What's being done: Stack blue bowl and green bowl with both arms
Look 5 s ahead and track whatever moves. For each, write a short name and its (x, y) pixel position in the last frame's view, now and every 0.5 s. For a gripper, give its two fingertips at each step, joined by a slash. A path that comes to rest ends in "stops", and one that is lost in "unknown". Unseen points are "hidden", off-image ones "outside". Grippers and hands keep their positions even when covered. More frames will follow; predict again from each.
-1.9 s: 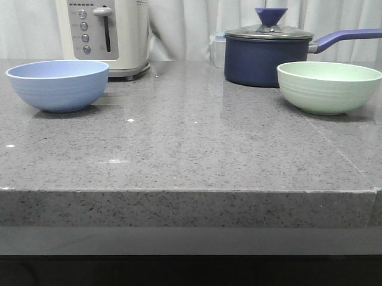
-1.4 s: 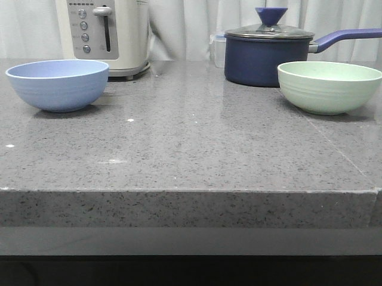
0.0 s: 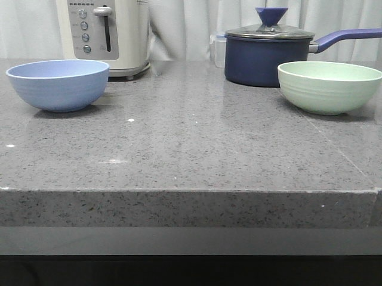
green bowl: (330, 88) (330, 88) (330, 88) (330, 88) (321, 76) (231, 69) (206, 89) (204, 96) stops
right gripper: outside outside (372, 54)/(381, 61) (356, 84)/(379, 94) (348, 75)/(355, 81) (260, 64)/(268, 69) (236, 80)/(246, 83) (229, 66)/(250, 65) (314, 27)/(323, 32) (288, 61)/(296, 67) (273, 100)/(281, 107)

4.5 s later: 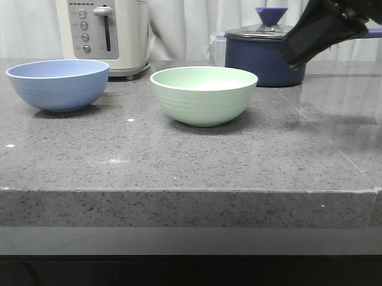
blue bowl: (58, 85) (58, 85) (58, 85) (58, 85) (58, 85) (58, 85) (58, 85) (59, 67) (144, 14) (201, 56) (202, 69)
left gripper: outside outside outside outside outside (16, 57)/(4, 66) (39, 75)/(14, 85) (31, 65)/(21, 72) outside (177, 51)/(167, 56) (185, 58)/(157, 60)
right gripper: (287, 62)/(295, 69) (272, 102)/(280, 109) (266, 102)/(274, 109) stops

